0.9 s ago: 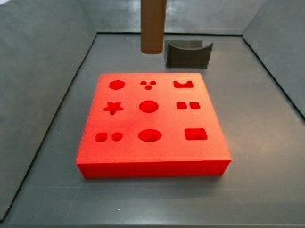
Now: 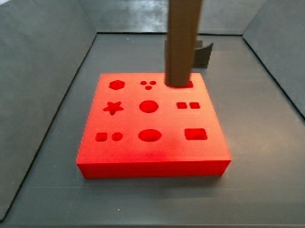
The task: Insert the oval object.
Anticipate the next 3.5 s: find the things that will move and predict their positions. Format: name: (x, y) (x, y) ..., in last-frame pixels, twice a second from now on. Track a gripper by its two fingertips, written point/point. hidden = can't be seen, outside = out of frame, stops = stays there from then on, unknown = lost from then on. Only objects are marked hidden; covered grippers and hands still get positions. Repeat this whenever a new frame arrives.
brown oval peg: (182, 39) (171, 56) (160, 74) (150, 91) (149, 92) (148, 94) (147, 105) (151, 121)
robot gripper: outside outside outside (131, 66)/(168, 69) (131, 66)/(167, 69) (130, 69)/(166, 71) (130, 82)/(164, 85) (135, 103)/(166, 108)

